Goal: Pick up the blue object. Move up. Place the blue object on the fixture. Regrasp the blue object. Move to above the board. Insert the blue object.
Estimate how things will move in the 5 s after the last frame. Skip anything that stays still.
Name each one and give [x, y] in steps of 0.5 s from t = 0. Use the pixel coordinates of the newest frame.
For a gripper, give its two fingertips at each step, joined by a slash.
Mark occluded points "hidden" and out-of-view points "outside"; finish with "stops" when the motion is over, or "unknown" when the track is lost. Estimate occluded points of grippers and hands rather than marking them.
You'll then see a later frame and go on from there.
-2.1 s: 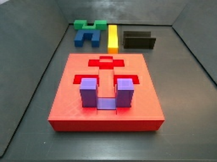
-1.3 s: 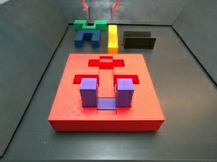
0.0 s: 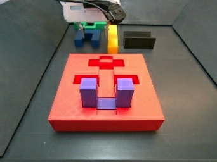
blue U-shaped block: [87, 38] [87, 38] [87, 38] [86, 38] [86, 37] [86, 37] [84, 31] [85, 23] [91, 19] [101, 9] [110, 4]
gripper: [105, 37]/[85, 37] [104, 39]/[85, 40] [104, 43]/[84, 43] [98, 43]/[89, 43] [99, 42]/[90, 42] [99, 41]/[90, 41] [97, 38]/[88, 38] [97, 28]/[88, 29] [106, 21]/[96, 21] [116, 10]/[106, 10] [123, 4]/[113, 4]

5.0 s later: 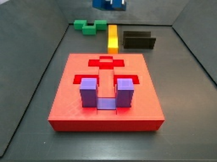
blue U-shaped block: [110, 4] [115, 7] [121, 13] [128, 20] [134, 25] [138, 28] [141, 32] [141, 33] stops
gripper: [123, 4]/[113, 4] [130, 3]/[119, 4] [136, 10]/[125, 10] [144, 15]/[133, 16] [149, 21]/[139, 22] [154, 24]/[144, 25] [155, 28]/[146, 29] [157, 30]/[148, 31] [167, 25]/[145, 27] [171, 21]/[148, 21] [172, 23]/[149, 22]

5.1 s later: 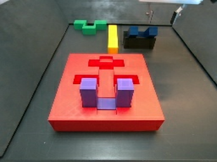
gripper: [172, 23]/[149, 22] [172, 24]/[149, 23] [171, 25]/[148, 24] [168, 32]/[146, 29] [166, 35]/[145, 31] [167, 35]/[146, 32] [164, 35]/[143, 33] [158, 34]/[149, 34] stops

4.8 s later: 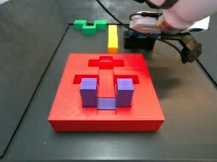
blue U-shaped block: [143, 34] hidden hidden hidden hidden hidden hidden hidden [119, 2] [117, 17] [114, 36]
gripper: [158, 36]/[148, 35] [166, 5]/[155, 4] outside outside outside outside outside outside outside [141, 2]/[124, 3] [137, 27]/[122, 28]

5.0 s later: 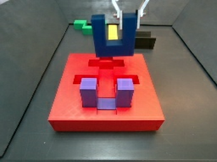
blue U-shaped block: [114, 36] [110, 43] [107, 44] [104, 45] [102, 46] [103, 46] [104, 46] [106, 47] [107, 47] [105, 48] [105, 51]
gripper: [137, 27]/[122, 28] [131, 35]/[116, 37] [129, 37]/[115, 38] [125, 39]/[110, 40] [123, 39]/[109, 40] [128, 40]/[113, 41] [126, 40]/[111, 41] [127, 40]/[112, 41] [129, 40]/[115, 40] [125, 40]/[111, 40] [126, 46]/[112, 47]

